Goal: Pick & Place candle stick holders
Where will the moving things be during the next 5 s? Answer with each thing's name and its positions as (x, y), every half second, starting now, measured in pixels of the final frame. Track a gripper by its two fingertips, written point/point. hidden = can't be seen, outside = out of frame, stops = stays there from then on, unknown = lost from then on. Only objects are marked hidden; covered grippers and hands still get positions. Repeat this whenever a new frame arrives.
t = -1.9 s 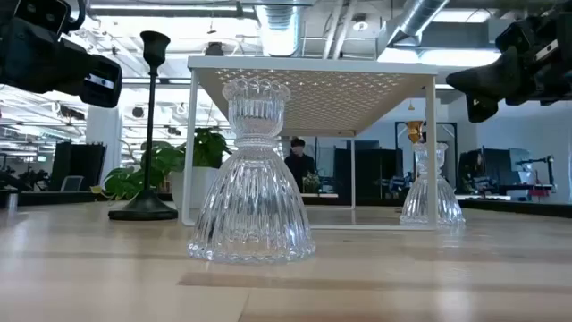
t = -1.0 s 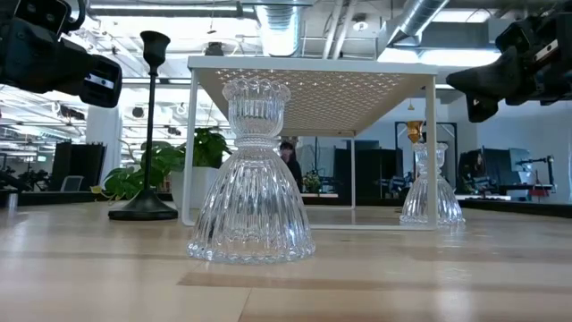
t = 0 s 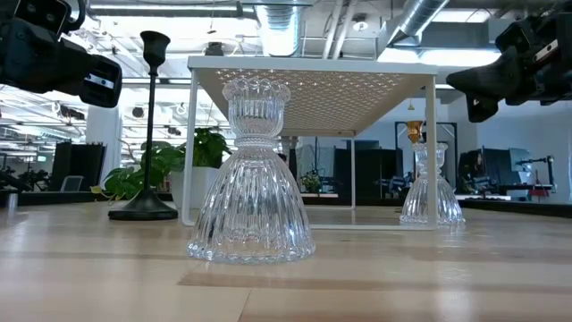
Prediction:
robot's left gripper: (89, 52)/(88, 52) (89, 52)/(88, 52) (89, 52)/(88, 52) (89, 52)/(88, 52) (89, 51)/(88, 51) (89, 50)/(88, 50) (89, 48)/(89, 48) (90, 46)/(89, 46) (90, 47)/(89, 46) (101, 39)/(100, 39) (102, 37)/(102, 36)
robot's right gripper: (447, 83)/(447, 83) (447, 82)/(447, 82) (447, 82)/(447, 82) (447, 83)/(447, 83) (447, 82)/(447, 82) (447, 82)/(447, 82) (447, 82)/(447, 82) (444, 82)/(444, 82) (440, 73)/(440, 73) (447, 60)/(447, 60) (441, 94)/(441, 94)

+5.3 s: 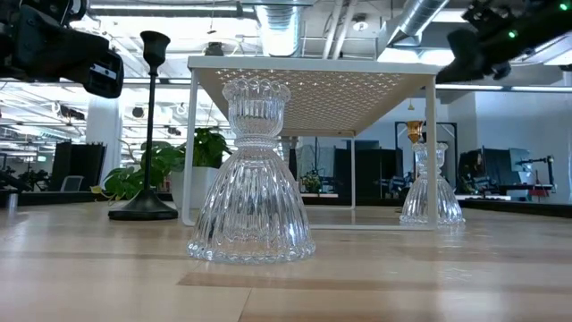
short black candlestick holder: (421, 171) (421, 171) (421, 171) (421, 171) (421, 171) (421, 171) (420, 165) (414, 119) (391, 68) (354, 55) (338, 54)
robot's right gripper: (433, 80)/(433, 80) (418, 103)/(418, 103) (437, 140)/(437, 140) (435, 149)/(435, 150) (426, 163)/(440, 163) (409, 161)/(423, 163) (417, 163)/(418, 163) (417, 115)/(417, 115) (388, 55)/(388, 55) (346, 50)/(346, 50) (333, 48)/(333, 48)

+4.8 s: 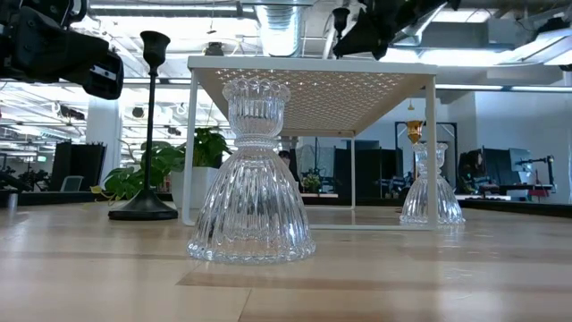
short black candlestick holder: (339, 55) (338, 53) (324, 74) (325, 77) stops
robot's left gripper: (102, 38)/(101, 38) (101, 58)/(101, 58) (103, 58)/(102, 58) (103, 56)/(103, 56) (103, 56)/(103, 56) (103, 56)/(103, 56) (103, 56)/(103, 56) (103, 56)/(103, 56) (103, 56)/(103, 56) (102, 57)/(102, 57) (134, 103)/(133, 103)
robot's right gripper: (335, 51)/(335, 51) (333, 47)/(333, 47) (322, 68)/(322, 68) (324, 77)/(324, 77) (328, 77)/(328, 80) (352, 42)/(354, 50) (402, 39)/(402, 40) (410, 63)/(410, 63) (420, 83)/(420, 83) (417, 100)/(417, 100) (416, 99)/(416, 99)

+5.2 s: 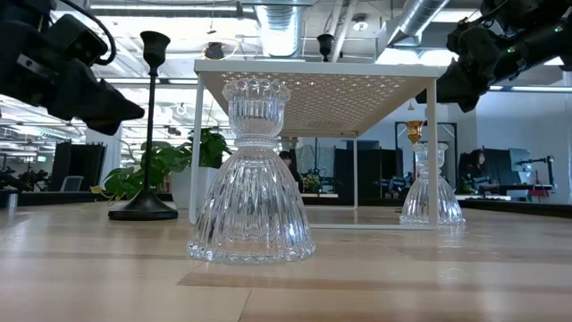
tall black candlestick holder: (148, 127) (148, 127) (148, 127) (150, 126) (160, 122) (169, 103) (185, 47) (237, 29) (271, 58) (278, 65) (280, 68)
robot's left gripper: (140, 109)/(136, 106) (147, 99)/(129, 81) (164, 106)/(146, 86) (168, 105)/(162, 97) (172, 102)/(172, 101) (193, 88)/(193, 87) (195, 31)/(195, 31) (242, 16)/(243, 16) (279, 53)/(279, 53) (284, 62)/(284, 61) (286, 66)/(287, 66)

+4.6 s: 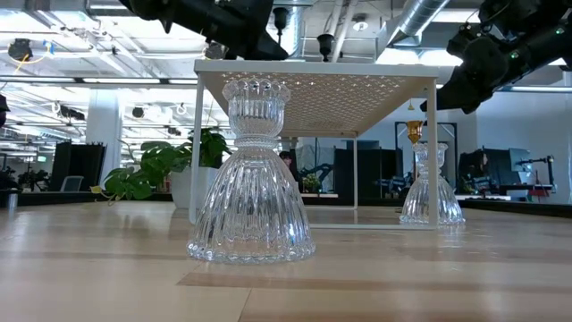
robot's left gripper: (284, 62)/(285, 62) (286, 67)/(287, 66) (287, 70)/(288, 68) (287, 70)/(288, 68) (285, 71)/(287, 69) (282, 74)/(290, 66) (270, 65)/(280, 54) (235, 26)/(233, 1) outside outside (123, 26)/(123, 26)

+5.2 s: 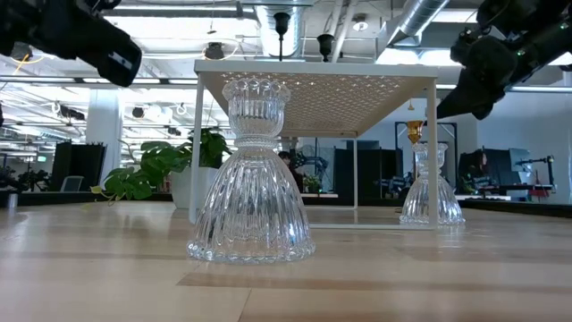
gold candlestick holder: (415, 168) (415, 168) (415, 168) (415, 168) (415, 168) (416, 122) (395, 67) (366, 43) (346, 47) (336, 60) (336, 62)
robot's left gripper: (126, 32)/(126, 32) (130, 24)/(129, 24) (131, 23)/(130, 22) (131, 22)/(130, 22) (131, 22)/(130, 21) (131, 22)/(130, 21) (131, 22)/(130, 21) (131, 22)/(130, 21) (131, 23)/(130, 23) (133, 32)/(133, 31) (134, 29)/(134, 29)
robot's right gripper: (433, 116)/(433, 116) (435, 137)/(435, 137) (433, 155)/(433, 155) (409, 162)/(417, 165) (403, 174)/(407, 174) (411, 140)/(411, 141) (391, 61)/(391, 61) (355, 46)/(355, 46) (335, 51)/(335, 51) (326, 63)/(326, 63) (326, 64)/(326, 64)

